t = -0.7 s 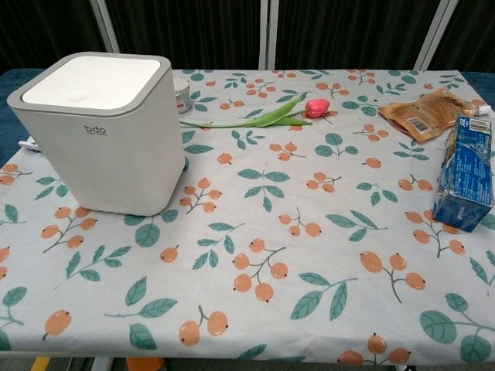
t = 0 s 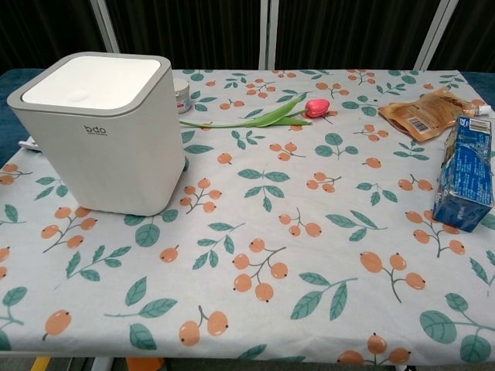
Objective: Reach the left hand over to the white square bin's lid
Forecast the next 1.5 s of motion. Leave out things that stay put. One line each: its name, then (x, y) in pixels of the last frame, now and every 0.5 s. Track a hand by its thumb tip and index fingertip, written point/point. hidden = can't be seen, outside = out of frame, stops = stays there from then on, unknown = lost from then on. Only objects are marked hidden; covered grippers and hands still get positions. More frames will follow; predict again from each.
left black robot hand: outside outside (32, 174)/(107, 86) (48, 188)/(121, 104)

